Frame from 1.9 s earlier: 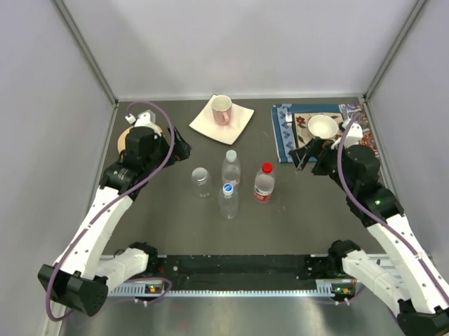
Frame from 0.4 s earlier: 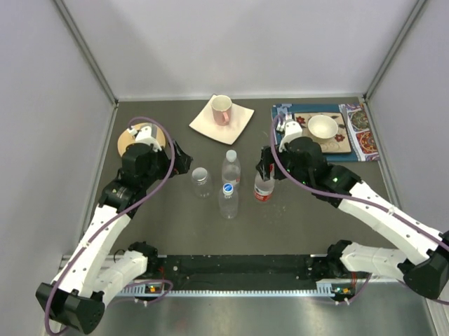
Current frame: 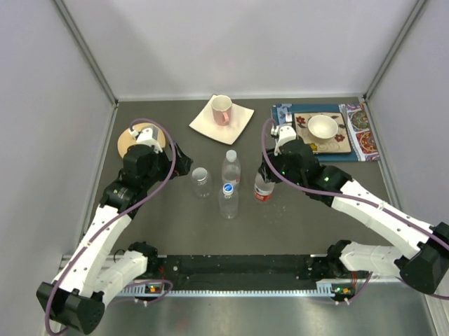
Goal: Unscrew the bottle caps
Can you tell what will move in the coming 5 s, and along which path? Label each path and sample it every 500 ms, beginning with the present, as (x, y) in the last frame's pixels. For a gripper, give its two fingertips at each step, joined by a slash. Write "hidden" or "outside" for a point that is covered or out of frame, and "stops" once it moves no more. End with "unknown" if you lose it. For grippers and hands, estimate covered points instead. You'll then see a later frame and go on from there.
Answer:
clear bottle with red and white label: (265, 185) (271, 183) (258, 166) (247, 169) (244, 169) (244, 168) (248, 162) (243, 150) stops
red bottle cap: hidden hidden (288, 131) (282, 134) (277, 133) (276, 133) (277, 130) (267, 114) (263, 108) hidden hidden
robot's left gripper: (169, 165)/(191, 160) (166, 161)/(188, 155) (192, 116)/(207, 121) (229, 130)/(232, 144) (243, 155)/(245, 170) (250, 169)/(251, 181) (248, 166)/(252, 176) (240, 150)/(251, 160) (236, 144)/(248, 154) stops
robot's right gripper: (260, 170)/(270, 166) (272, 162)/(280, 160) (288, 126)/(293, 125) (272, 136)/(275, 134) (269, 136)/(271, 134) (266, 134)/(269, 132) (270, 133)/(282, 127) (279, 116)/(294, 116) (271, 109)/(286, 111) (257, 109)/(268, 111) (261, 108)/(263, 108)

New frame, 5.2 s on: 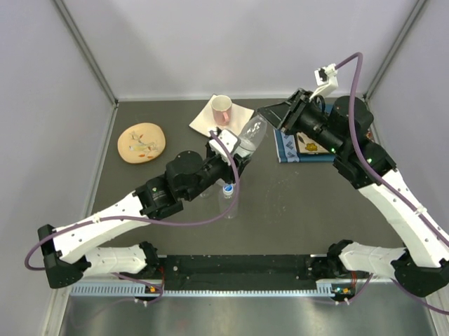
clear bottle with red and white label: (242, 148) (243, 165) (241, 183) (243, 184) (248, 170) (247, 152) (245, 144) (245, 144) (246, 145) (244, 158) (241, 178)
red bottle cap: hidden (270, 129) (274, 154) (275, 158) (277, 139) (273, 117) (267, 107) (265, 108) (265, 110) (268, 123) (270, 146)
robot's left gripper: (238, 148)/(250, 158) (247, 165)/(250, 177) (252, 188)/(243, 200) (250, 195)/(242, 204) (255, 177)/(252, 187) (256, 156)/(262, 167) (242, 145)/(252, 153) (238, 144)/(250, 152) (238, 145)/(249, 153) (252, 162)/(258, 173) (248, 186)/(244, 196)
robot's right gripper: (259, 110)/(264, 110) (262, 128)/(264, 123) (267, 163)/(265, 153) (265, 170)/(263, 160) (254, 169)/(254, 142) (264, 124)/(278, 111) (263, 110)/(282, 110) (261, 107)/(274, 108) (264, 108)/(268, 109) (267, 122)/(270, 118) (267, 154)/(266, 146)

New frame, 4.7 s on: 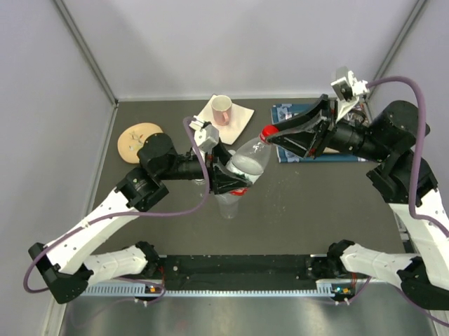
clear bottle with red and white label: (243, 169) (239, 186) (239, 191) (234, 181) (222, 167) (215, 165) (213, 166) (213, 167) (213, 167) (221, 163) (242, 160)
red bottle cap: (269, 133) (271, 157) (273, 165) hidden hidden hidden hidden hidden (309, 186) stops
robot's left gripper: (251, 172)/(252, 182) (246, 195)/(240, 204) (246, 196)/(239, 205) (248, 182)/(245, 191) (233, 169)/(234, 179) (218, 165)/(222, 176) (217, 167)/(221, 176) (218, 169)/(222, 178) (218, 168)/(222, 178) (222, 167)/(227, 176) (245, 162)/(248, 170)
robot's right gripper: (267, 135)/(268, 129) (270, 168)/(268, 159) (273, 172)/(271, 163) (289, 141)/(292, 134) (301, 158)/(307, 158) (309, 177)/(314, 179) (316, 179)/(320, 181) (314, 184)/(319, 186) (306, 182)/(318, 187) (309, 144)/(324, 151) (288, 123)/(299, 118)

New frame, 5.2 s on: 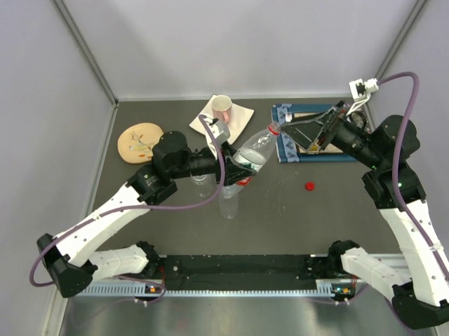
clear bottle with red and white label: (251, 159) (252, 163) (256, 160) (308, 134) (329, 166) stops
robot's left gripper: (252, 162)/(256, 171) (258, 164)/(261, 172) (255, 157)/(265, 179) (209, 142)/(227, 166) (199, 156)/(218, 180) (198, 159)/(216, 182) (201, 162)/(219, 184) (202, 163)/(220, 186) stops
robot's right gripper: (281, 126)/(292, 119) (272, 131)/(281, 125) (275, 129)/(279, 127) (329, 109)/(337, 110) (345, 140)/(352, 142) (346, 143)/(353, 146) (342, 142)/(349, 145) (334, 144)/(348, 150) (333, 146)/(345, 151) (334, 146)/(343, 150) (329, 145)/(347, 152)

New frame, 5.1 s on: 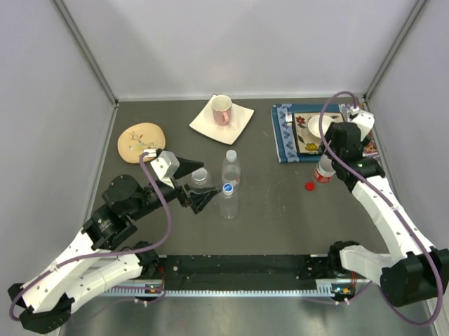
clear bottle with white cap: (231, 171) (231, 171) (231, 171) (231, 171) (231, 171) (233, 170) (239, 166) (254, 131) (247, 141) (243, 151) (241, 155)
robot's left gripper: (205, 164)/(221, 187) (202, 162)/(220, 184) (172, 157)/(199, 162) (163, 160)/(191, 163) (162, 162)/(190, 166) (164, 163)/(191, 167) (165, 164)/(192, 168) (161, 141)/(190, 142) (215, 115)/(221, 126) (234, 145)/(234, 164) (243, 157)/(243, 174)
robot's right gripper: (328, 143)/(347, 151) (324, 121)/(345, 127) (239, 154)/(257, 146) (225, 149)/(244, 141) (221, 152)/(238, 146) (224, 156)/(237, 152) (234, 152)/(243, 149) (267, 103)/(277, 102) (266, 122)/(272, 120) (260, 126)/(263, 123) (256, 126)/(259, 124)

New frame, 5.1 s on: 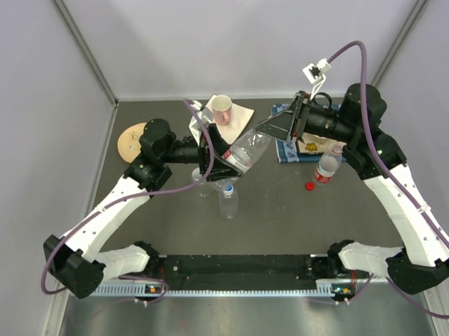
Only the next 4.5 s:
clear bottle with white cap: (240, 156) (242, 153) (244, 150) (243, 151) (241, 153) (241, 171) (242, 192) (242, 191) (244, 174) (239, 151)
robot's left gripper: (244, 160)/(243, 173) (244, 157)/(249, 170) (238, 152)/(251, 165) (234, 151)/(248, 163) (234, 152)/(247, 166) (248, 180)/(245, 196) (245, 201)/(235, 214) (246, 198)/(237, 212) (247, 180)/(245, 195) (238, 152)/(247, 166)
robot's right gripper: (255, 127)/(259, 124) (258, 122)/(269, 116) (262, 111)/(278, 111) (262, 113)/(269, 113) (261, 118)/(265, 117) (260, 145)/(261, 138) (267, 175)/(265, 166) (266, 175)/(263, 162) (262, 177)/(258, 146) (263, 129)/(278, 113)

